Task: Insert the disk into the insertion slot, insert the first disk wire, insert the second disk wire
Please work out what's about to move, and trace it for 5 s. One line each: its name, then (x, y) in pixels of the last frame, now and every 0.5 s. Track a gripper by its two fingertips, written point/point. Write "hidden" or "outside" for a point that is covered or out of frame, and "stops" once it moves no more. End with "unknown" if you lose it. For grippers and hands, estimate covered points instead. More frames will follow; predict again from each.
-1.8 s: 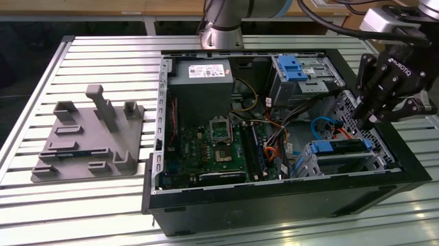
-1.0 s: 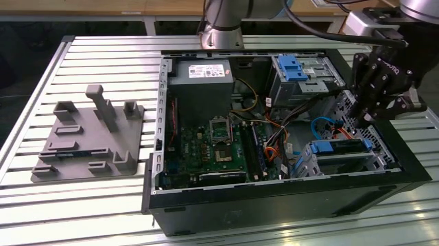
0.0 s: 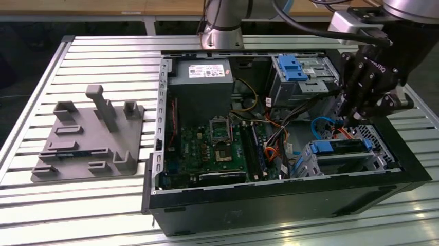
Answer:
gripper: (341, 118)/(347, 126) (340, 118)/(347, 126) (338, 119)/(345, 128) (336, 121)/(343, 130) stops

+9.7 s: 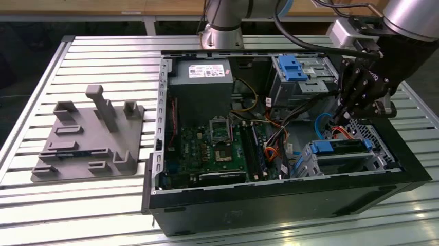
gripper: (336, 121)/(337, 124) (336, 121)/(337, 124) (336, 121)/(337, 124) (336, 121)/(337, 124) (335, 120)/(336, 123) (335, 121)/(336, 123) (335, 121)/(336, 123) (336, 122)/(338, 125) (339, 125)/(340, 128) (341, 130)/(342, 132) (342, 133)/(343, 136)

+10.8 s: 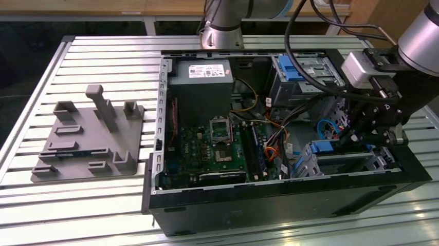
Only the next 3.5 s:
gripper: (343, 141)/(344, 144) (342, 143)/(343, 146) (341, 143)/(343, 146) (343, 137)/(347, 146) (348, 129)/(353, 139) (354, 121)/(359, 130) (358, 123)/(358, 124) (361, 118)/(361, 119)

